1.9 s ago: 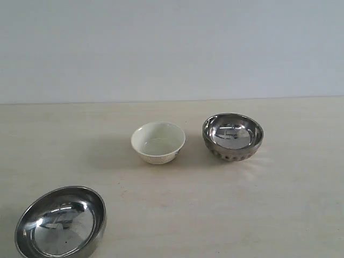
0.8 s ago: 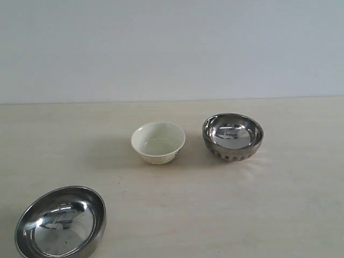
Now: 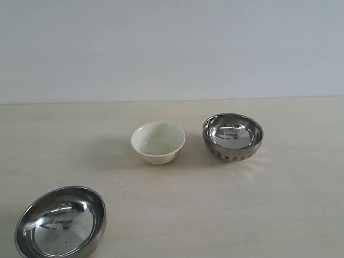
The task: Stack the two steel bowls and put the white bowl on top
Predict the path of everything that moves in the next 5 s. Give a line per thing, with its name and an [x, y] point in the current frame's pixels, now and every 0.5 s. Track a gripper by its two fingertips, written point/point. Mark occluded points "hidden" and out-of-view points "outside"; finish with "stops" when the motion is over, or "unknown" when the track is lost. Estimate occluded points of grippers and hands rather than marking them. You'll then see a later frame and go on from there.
robot's right gripper: outside outside outside outside [272, 73]/[272, 73] [235, 81]/[235, 81] [133, 76]/[133, 76] [131, 124]/[131, 123] [104, 172]/[134, 157] [90, 195]/[123, 181] [88, 213]/[119, 199]

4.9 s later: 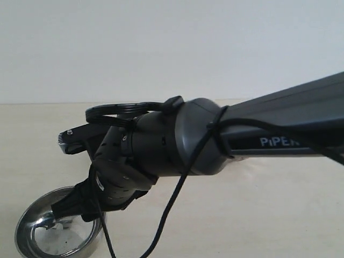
smooth steel bowl: [61, 224] [61, 224] [61, 226] [60, 220] [73, 204] [112, 193] [150, 183] [149, 206] [153, 207] stops
robot's right gripper: [88, 210]/[119, 195] [86, 219]/[114, 206] [98, 213]/[102, 212] [103, 211]/[103, 211] [105, 172]/[105, 172] [167, 158]/[168, 158] [185, 167]/[185, 167] [181, 190]/[181, 190] [185, 195]/[186, 195] [176, 190]/[197, 185] [243, 134]/[267, 132]

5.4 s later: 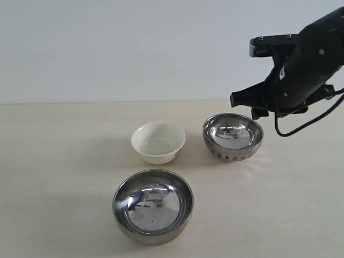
smooth steel bowl: [153, 207] [153, 207] [153, 207] [153, 207] [153, 207] [154, 206] [154, 203] [148, 209] [145, 212] [147, 214] [150, 215]
dimpled steel bowl: [233, 137] [233, 137] [228, 136] [230, 117] [186, 147] [153, 175] [152, 190] [141, 196] [140, 200] [145, 203] [150, 205]
robot's right gripper: [252, 114]/[275, 112] [249, 133]/[269, 131] [254, 139]/[256, 139] [264, 110]/[266, 110] [210, 139]/[212, 139] [179, 171]/[180, 171] [181, 184]/[183, 184] [166, 191]/[168, 191] [167, 195]/[170, 194] [157, 200]/[182, 195] [167, 186]/[193, 179]

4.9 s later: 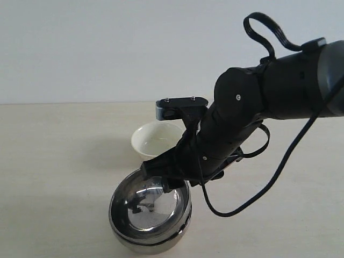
robot's right gripper: [162, 188]/[187, 183] [183, 182]/[183, 182] [187, 191]/[187, 191] [186, 168]/[186, 168] [202, 144]/[202, 144] [190, 118]/[205, 115] [190, 112]/[216, 107] [185, 114]/[208, 111] [178, 124]/[199, 121] [173, 135]/[193, 133] [177, 138]/[179, 138]

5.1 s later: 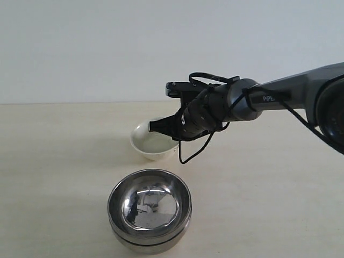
white bowl: [156, 139] [161, 132] [156, 150] [150, 183] [150, 199] [150, 206] stops
robot's right gripper: [176, 136]/[178, 136] [179, 127]/[180, 127] [194, 134]/[195, 134] [169, 172]/[170, 172] [167, 183]/[179, 182] [166, 181]/[190, 174] [187, 185]/[187, 185] [177, 196]/[177, 196] [162, 178]/[186, 168] [188, 176]/[202, 172] [190, 145]/[190, 145]

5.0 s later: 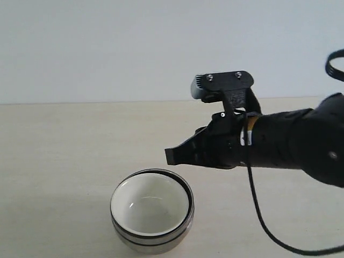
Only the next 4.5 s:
robot's right gripper: [188, 147]/[188, 147] [205, 145]/[206, 145] [247, 125]/[247, 125] outside outside outside outside stops

